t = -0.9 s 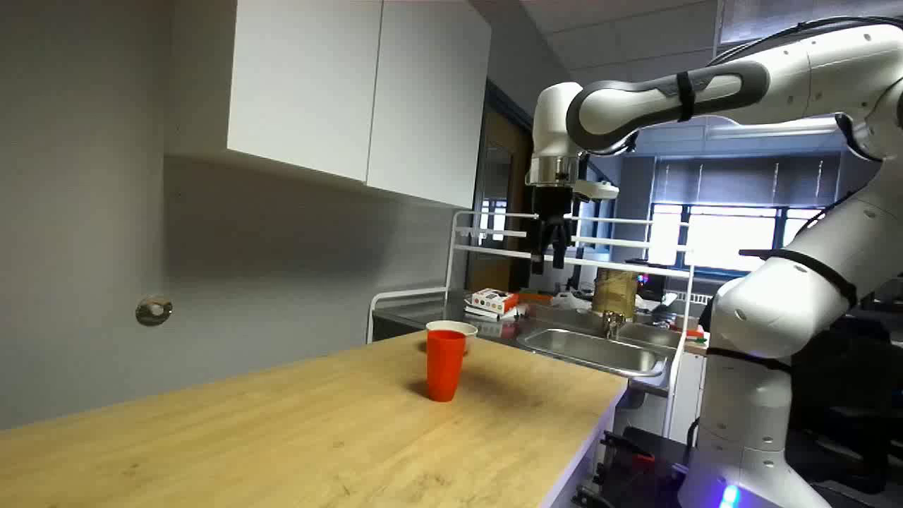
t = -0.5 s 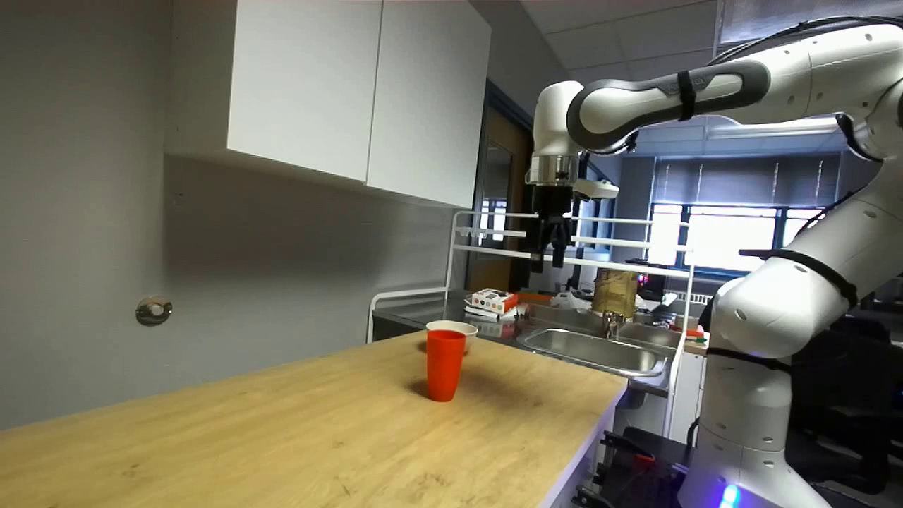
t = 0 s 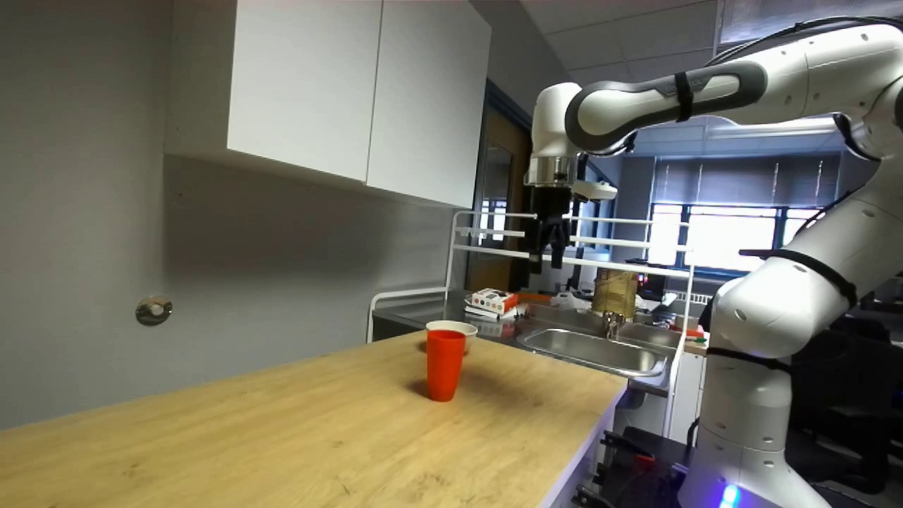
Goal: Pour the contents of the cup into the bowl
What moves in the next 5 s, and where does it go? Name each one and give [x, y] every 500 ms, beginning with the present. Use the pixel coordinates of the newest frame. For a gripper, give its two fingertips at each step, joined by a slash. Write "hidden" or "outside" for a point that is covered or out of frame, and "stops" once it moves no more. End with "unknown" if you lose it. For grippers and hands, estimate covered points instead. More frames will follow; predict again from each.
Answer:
red plastic cup: [444, 364] [444, 364] [444, 364] [444, 364] [444, 364] [442, 364] [436, 348] [427, 316] [417, 291] [413, 281] [417, 290]
gripper: [555, 267]/[535, 272] [526, 280]/[506, 286] [485, 296]/[466, 303] [460, 316]/[440, 323] [442, 338]/[422, 346] [430, 354]/[419, 359] [426, 346]/[425, 347] [421, 291]/[420, 292] [414, 262]/[413, 262] [408, 272]/[407, 272] [418, 280]/[418, 279]

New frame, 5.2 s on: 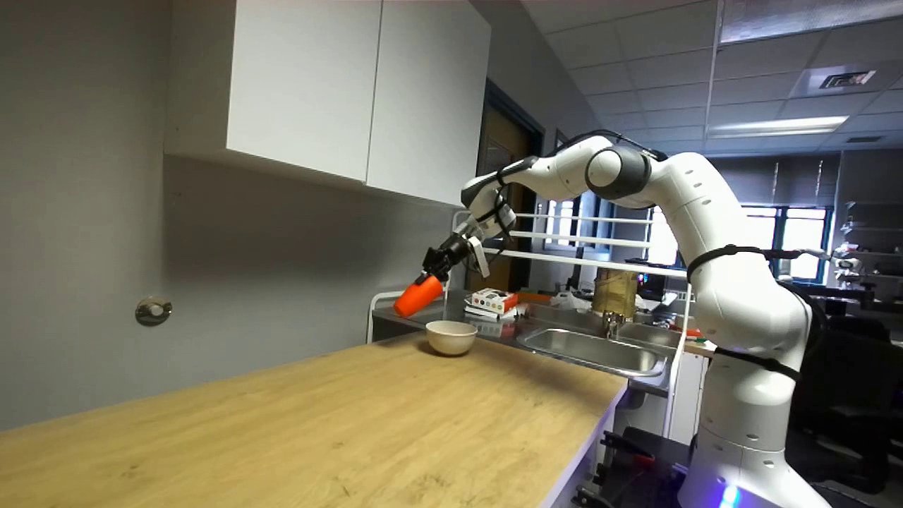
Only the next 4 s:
red plastic cup: [419, 295] [411, 306] [416, 310] [422, 314] [428, 315] [433, 304] [432, 292] [430, 287] [430, 284]
gripper: [419, 285]/[419, 284] [413, 294]/[413, 293] [419, 307]/[419, 306] [429, 311]/[429, 310] [435, 303]/[435, 302] [440, 294]/[441, 292] [439, 283]/[440, 281] stops

